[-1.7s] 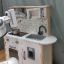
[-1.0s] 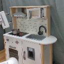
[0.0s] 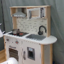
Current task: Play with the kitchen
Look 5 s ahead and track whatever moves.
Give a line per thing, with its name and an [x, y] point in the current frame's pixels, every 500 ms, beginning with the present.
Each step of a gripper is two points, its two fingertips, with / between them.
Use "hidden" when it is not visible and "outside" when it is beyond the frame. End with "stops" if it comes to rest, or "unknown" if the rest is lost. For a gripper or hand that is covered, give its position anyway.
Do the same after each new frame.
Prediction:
gripper: [2, 24]/[5, 29] outside/[2, 34] outside/[1, 37] outside/[1, 39] outside/[2, 40] outside/[3, 41] [2, 40]/[5, 42] [3, 41]/[7, 43] [5, 41]/[9, 43] [5, 39]/[9, 41] [5, 39]/[9, 40]

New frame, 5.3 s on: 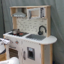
gripper: [5, 39]/[9, 40] [7, 39]/[9, 40] [8, 39]/[8, 39] [8, 40]/[8, 40] [8, 40]/[8, 40] [8, 40]/[8, 40] [8, 40]/[8, 40] [8, 40]/[8, 40] [8, 39]/[8, 39] [7, 38]/[8, 41] [6, 38]/[8, 43]

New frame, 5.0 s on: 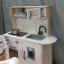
gripper: [6, 38]/[8, 43] [5, 38]/[7, 43] [4, 39]/[6, 44] [2, 40]/[4, 45] [0, 39]/[3, 44] [2, 35]/[5, 40] [5, 31]/[7, 37] [9, 28]/[9, 34] [13, 26]/[12, 32] [15, 25]/[14, 31] [16, 25]/[15, 31]

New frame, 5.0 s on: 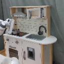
gripper: [16, 25]/[15, 31] [16, 25]/[15, 31] [15, 26]/[14, 31] [15, 26]/[13, 31] [14, 26]/[12, 31] [15, 28]/[13, 32] [16, 29]/[13, 33] [15, 29]/[13, 32] [15, 28]/[13, 32] [15, 28]/[12, 32] [15, 30]/[12, 33]

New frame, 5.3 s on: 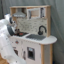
small steel pot: [16, 32] [16, 32] [16, 31] [18, 31] [20, 30] [21, 30] [23, 30] [25, 32] [27, 33] [30, 33] [32, 34]
gripper: [15, 31]/[13, 34] [15, 32]/[13, 33] [14, 32]/[14, 32] [15, 32]/[15, 32] [17, 31]/[17, 31] [18, 30]/[18, 30] [20, 31]/[20, 31] [22, 33]/[22, 33] [23, 33]/[23, 33] [26, 34]/[26, 34] [28, 35]/[28, 35]

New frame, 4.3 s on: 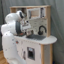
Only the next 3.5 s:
small steel pot: [30, 33] [31, 34] [32, 34] [34, 35] [35, 36] [35, 37] [35, 38] [35, 38]
gripper: [26, 33]/[26, 33] [28, 34]/[28, 34] [28, 35]/[28, 35] [30, 36]/[30, 36] [32, 37]/[32, 37] [32, 38]/[32, 38] [32, 38]/[32, 38] [34, 37]/[31, 39]

